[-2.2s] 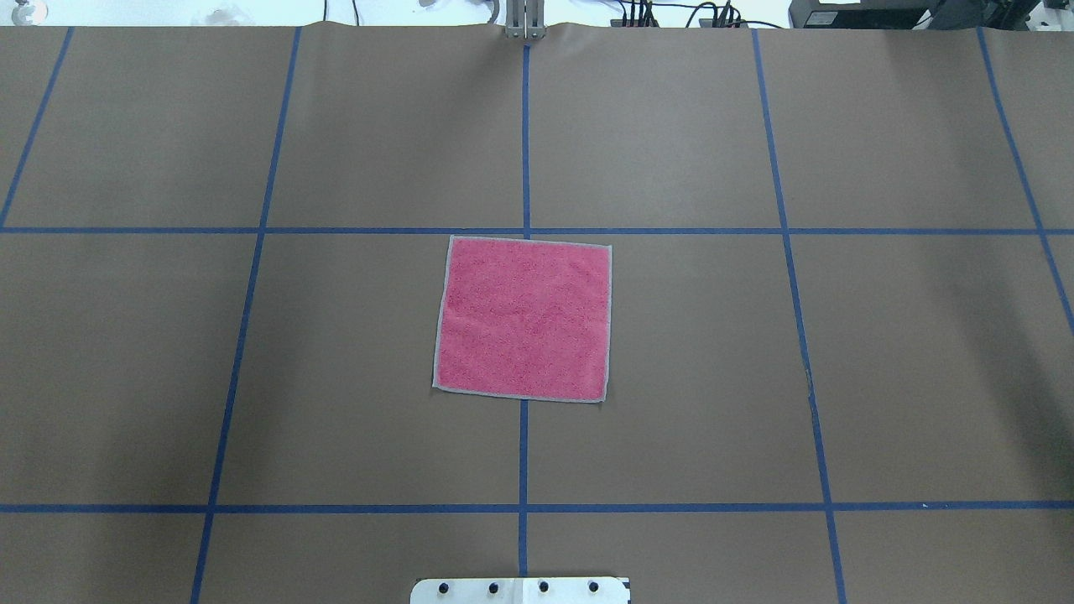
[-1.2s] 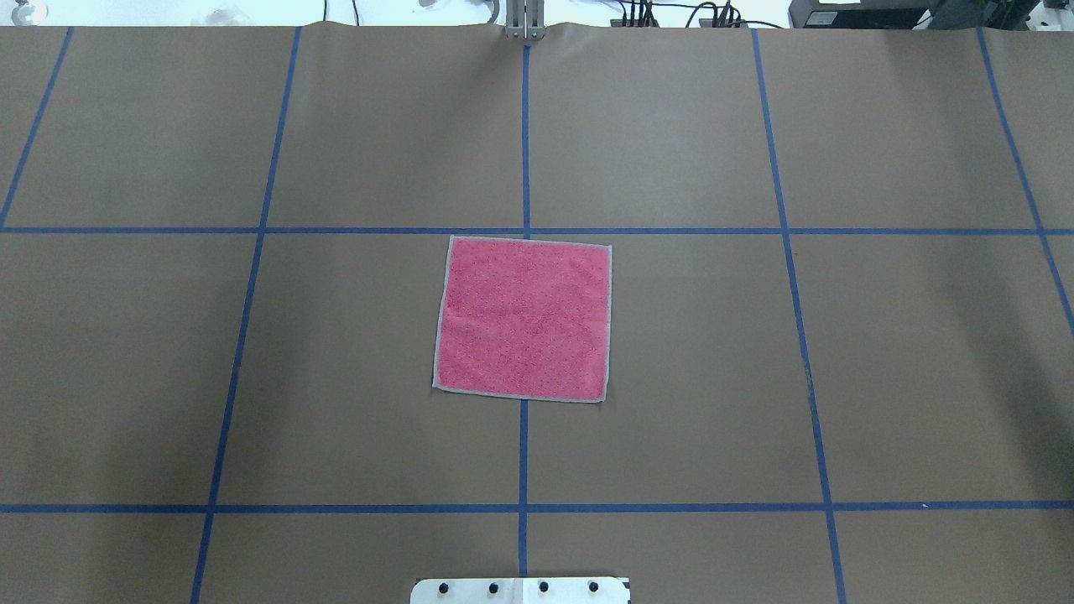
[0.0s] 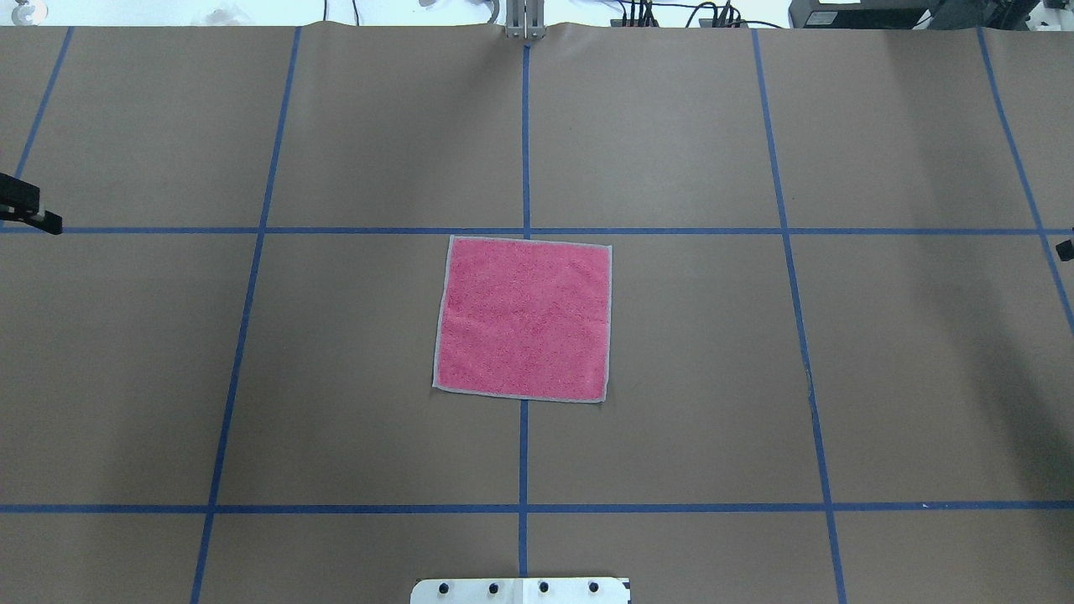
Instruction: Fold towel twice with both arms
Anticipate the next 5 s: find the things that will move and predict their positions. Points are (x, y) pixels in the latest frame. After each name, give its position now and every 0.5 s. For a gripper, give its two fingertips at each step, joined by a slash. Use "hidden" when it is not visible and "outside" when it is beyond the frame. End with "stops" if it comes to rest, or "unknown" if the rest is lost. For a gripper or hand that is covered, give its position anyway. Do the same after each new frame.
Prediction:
robot's left gripper: outside/(57, 233) (128, 262)/(192, 238) (221, 280)/(284, 254) (255, 286)/(317, 259) (260, 287)/(321, 259) (270, 291)/(330, 261) (273, 295)/(333, 265) stops
robot's right gripper: (1063, 254)/outside (901, 247)/(958, 256) (702, 263)/(757, 288) (611, 301)/(665, 332) (578, 351)/(628, 382) (568, 375)/(603, 401) (578, 381)/(603, 399) (591, 380)/(614, 397) (592, 387)/(614, 402) (594, 392)/(612, 405) (597, 396)/(609, 404)

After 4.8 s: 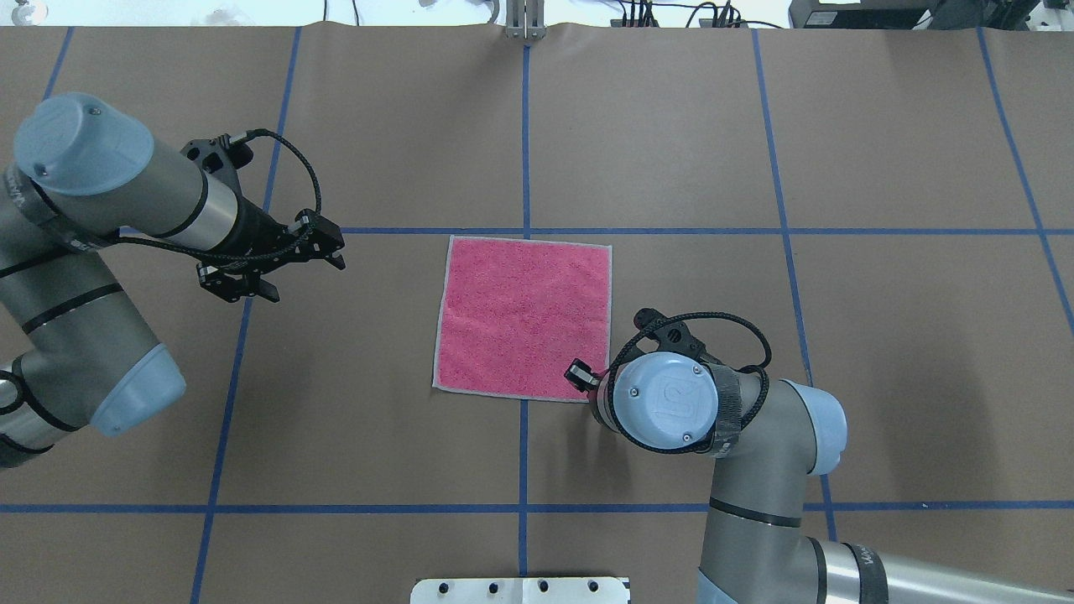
robot's left gripper: (280, 296)/(340, 266) (280, 296)/(340, 265) (282, 295)/(342, 263) (320, 296)/(378, 262) (357, 320)/(416, 288) (388, 352)/(446, 319) (416, 393)/(470, 365) (426, 415)/(472, 392) (431, 414)/(469, 396) (436, 413)/(466, 398) (442, 410)/(464, 400)
robot's right gripper: (595, 395)/(610, 405) (601, 398)/(607, 402) (603, 399)/(603, 399) (606, 394)/(606, 394) (612, 397)/(612, 397) (624, 403)/(625, 403) stops

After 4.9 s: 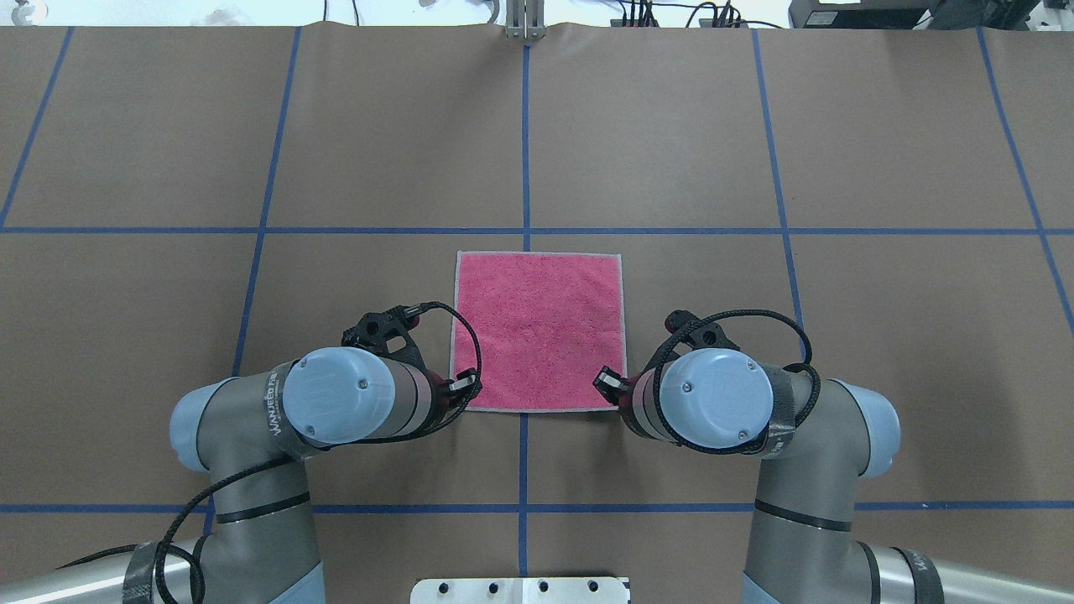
pink and grey towel: (539, 332) (539, 332) (539, 332) (539, 334) (540, 335) (542, 329) (540, 305) (539, 298) stops
robot's left gripper: (441, 411)/(464, 400) (447, 409)/(462, 402) (452, 408)/(462, 403) (463, 405)/(463, 405) (475, 402)/(475, 402) (477, 369)/(477, 369) (470, 285)/(470, 285) (465, 262)/(465, 262) (460, 262)/(460, 261) (452, 267)/(466, 255) (434, 267)/(480, 229)
robot's right gripper: (625, 408)/(625, 409) (625, 408)/(626, 408) (626, 408)/(626, 409) (627, 408)/(627, 408) (626, 407)/(627, 408) (634, 374)/(634, 374) (621, 304)/(621, 305) (612, 270)/(612, 270) (612, 260)/(612, 261) (598, 244)/(622, 269) (594, 236)/(635, 280)

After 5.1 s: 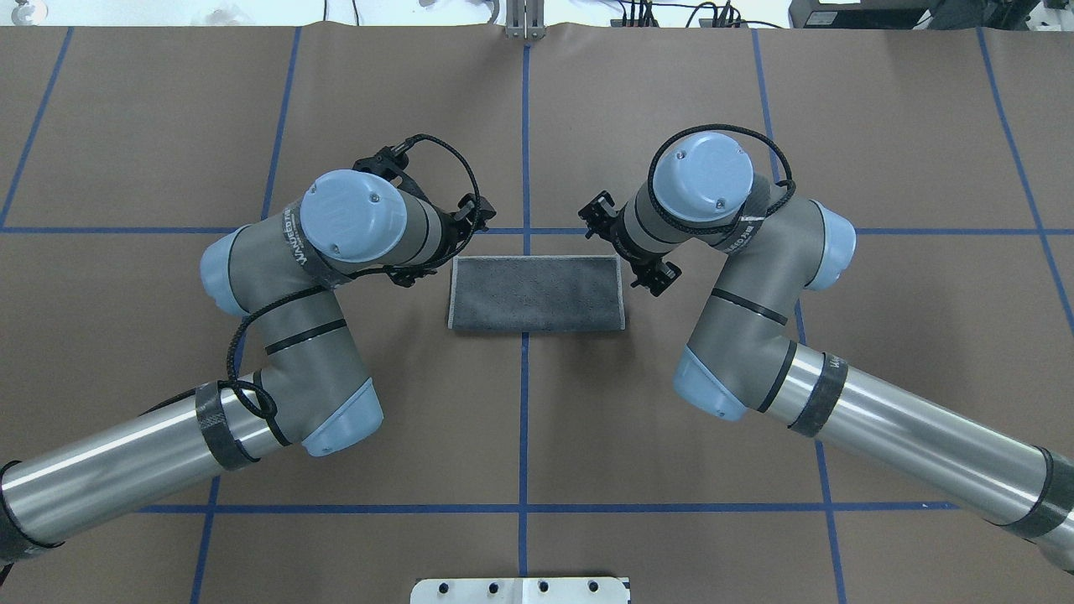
pink and grey towel: (537, 294) (537, 294) (537, 294) (537, 294) (537, 294) (537, 294) (535, 295) (535, 307) (537, 342) (536, 362) (535, 376)
robot's right gripper: (594, 241)/(636, 285) (593, 279)/(630, 327) (601, 302)/(627, 340) (605, 307)/(627, 339) (607, 309)/(627, 338) (609, 316)/(619, 331) (615, 325)/(615, 326) (608, 342)/(609, 343) (585, 414)/(585, 415) (558, 445)/(559, 447) (547, 443)/(567, 471)

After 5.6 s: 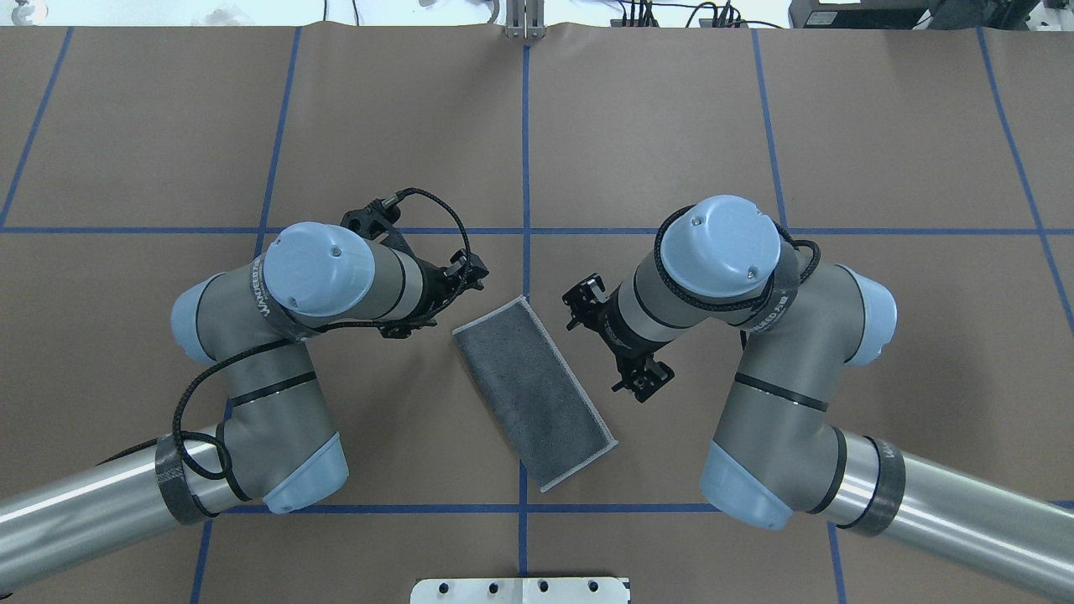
pink and grey towel: (534, 393) (534, 393) (534, 393) (534, 393) (534, 392) (528, 372) (521, 339) (519, 317) stops
robot's left gripper: (432, 320)/(478, 284) (448, 345)/(486, 318) (453, 347)/(480, 329) (455, 345)/(474, 332) (464, 337)/(465, 337) (469, 312)/(470, 312) (496, 257)/(496, 256) (488, 229)/(507, 217) (444, 257)/(494, 225) (423, 323)/(470, 286) (436, 384)/(484, 344)
robot's right gripper: (575, 330)/(616, 385) (604, 282)/(650, 333) (608, 276)/(655, 326) (610, 274)/(657, 324) (611, 274)/(658, 324) (614, 271)/(661, 322) (624, 267)/(671, 318) (625, 266)/(671, 316) (625, 261)/(671, 312) (634, 258)/(679, 308) (645, 263)/(690, 311)

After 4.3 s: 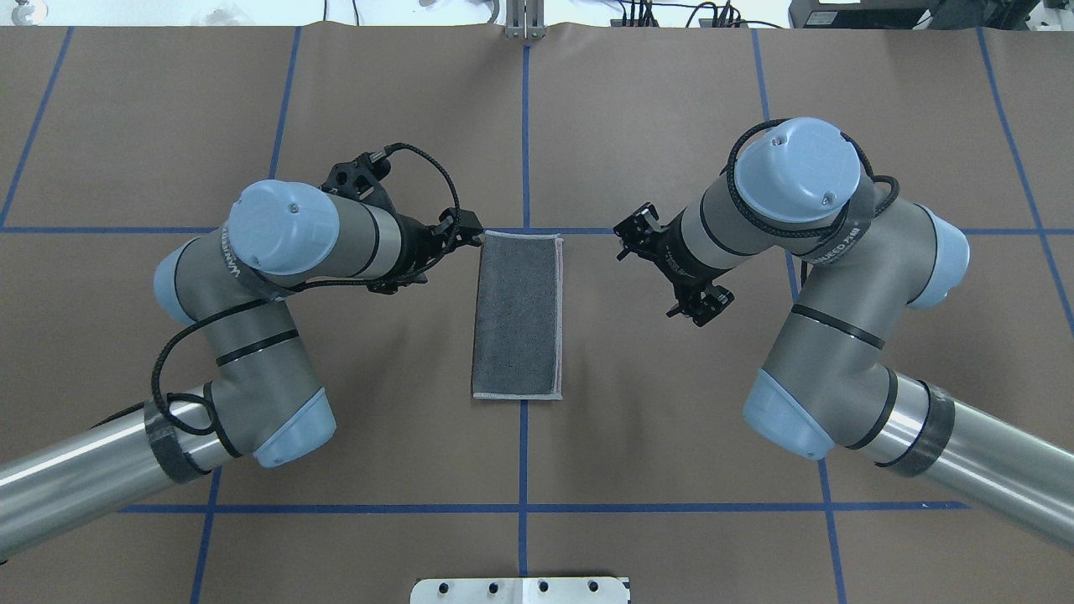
robot's left gripper: (422, 287)/(471, 251) (434, 365)/(481, 325) (441, 396)/(490, 357) (458, 410)/(507, 371) (468, 402)/(510, 369) (471, 399)/(507, 372) (471, 399)/(505, 373) (476, 395)/(499, 377) (481, 391)/(496, 379) (469, 397)/(498, 374) (464, 400)/(500, 372)
robot's right gripper: (626, 257)/(672, 308) (643, 261)/(688, 311) (647, 262)/(693, 311) (659, 262)/(706, 309) stops

